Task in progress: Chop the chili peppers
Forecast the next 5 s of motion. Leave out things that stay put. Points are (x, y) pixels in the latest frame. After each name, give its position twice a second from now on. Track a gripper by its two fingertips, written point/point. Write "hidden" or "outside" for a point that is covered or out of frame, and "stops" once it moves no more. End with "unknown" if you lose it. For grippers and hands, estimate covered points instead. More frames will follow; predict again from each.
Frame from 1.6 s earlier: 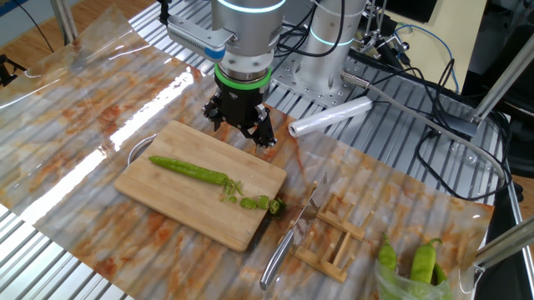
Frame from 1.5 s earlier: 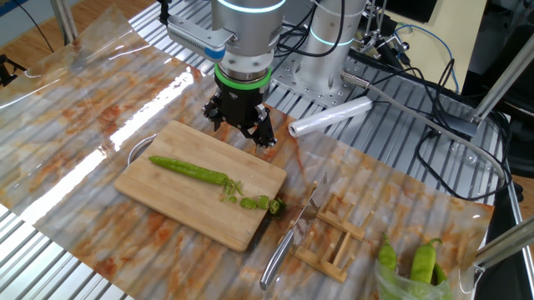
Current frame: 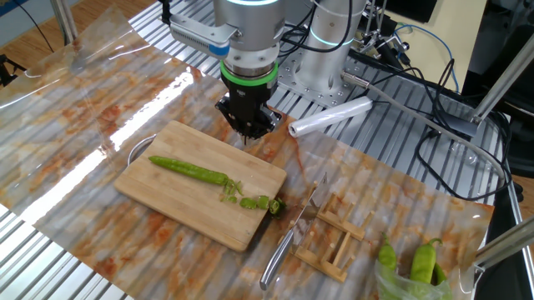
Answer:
gripper: (249, 143)/(248, 143) (248, 143)/(248, 143) (249, 147)/(249, 147) (256, 148)/(256, 148) (267, 155)/(262, 151) (280, 168)/(259, 155) (289, 178)/(265, 163) (295, 187)/(272, 171) (302, 192)/(279, 175) stops

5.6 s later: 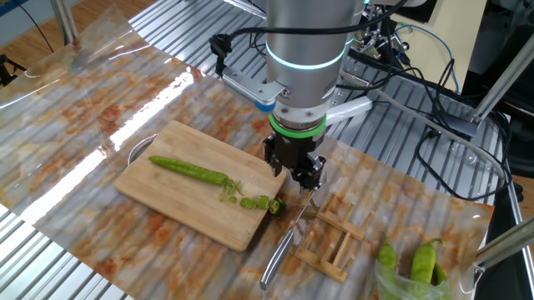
gripper: (304, 191)/(281, 176) (300, 189)/(284, 180) (300, 190)/(284, 181) (303, 191)/(287, 182) (318, 206)/(302, 196) (324, 214)/(308, 203) (327, 213)/(304, 198) (323, 215)/(308, 205) (323, 222)/(301, 207) (316, 222)/(301, 212) (314, 226)/(300, 216)

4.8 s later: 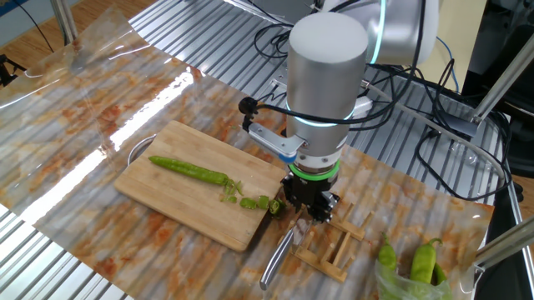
steel kitchen knife: (297, 227) (297, 227) (297, 227) (297, 227) (298, 227) (301, 226) (304, 223) (296, 209) (286, 197) (267, 191) (249, 184)
gripper: (315, 224)/(300, 214) (314, 226)/(300, 217) (314, 228)/(299, 219) (313, 230)/(299, 220) (313, 229)/(301, 221) (315, 224)/(313, 223) (318, 218)/(317, 218) (315, 207)/(315, 207) (303, 193)/(303, 193) (280, 180)/(279, 180) (258, 180)/(258, 180)

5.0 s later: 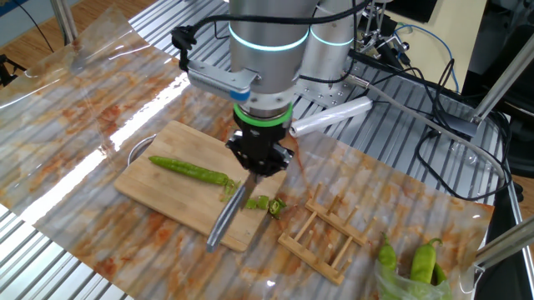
steel kitchen knife: (249, 184) (241, 185) (234, 186) (230, 185) (228, 183) (220, 174) (208, 164) (208, 163) (208, 166) (208, 168) (207, 171)
gripper: (258, 180)/(258, 180) (246, 181)/(245, 181) (244, 181)/(244, 181) (244, 181)/(244, 181) (244, 181)/(244, 180) (236, 174)/(236, 174) (217, 163)/(217, 162) (219, 160)/(219, 160) (219, 163)/(218, 163) (218, 168)/(217, 168) (216, 169)/(216, 169)

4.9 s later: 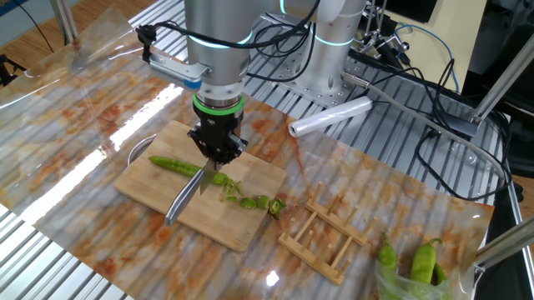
steel kitchen knife: (208, 170) (204, 173) (205, 180) (206, 187) (206, 190) (206, 191) (206, 190) (212, 184) (211, 186) stops
gripper: (217, 169)/(217, 168) (215, 171)/(215, 170) (214, 183)/(214, 183) (216, 187)/(216, 187) (216, 187)/(215, 187) (217, 185)/(216, 185) (217, 187)/(216, 187) (218, 190)/(218, 189) (221, 185)/(221, 185) (221, 190)/(220, 190) (221, 185)/(220, 185)

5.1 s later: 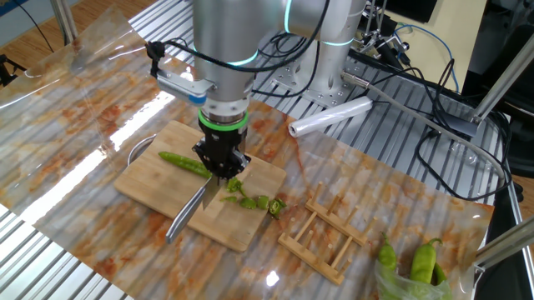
gripper: (221, 183)/(220, 183) (217, 173)/(216, 173) (216, 178)/(216, 178) (216, 183)/(215, 183) (218, 186)/(218, 186) (219, 175)/(219, 174) (215, 173)/(215, 173) (213, 172)/(213, 171) (214, 182)/(213, 182) (214, 184)/(214, 184) (217, 179)/(217, 179)

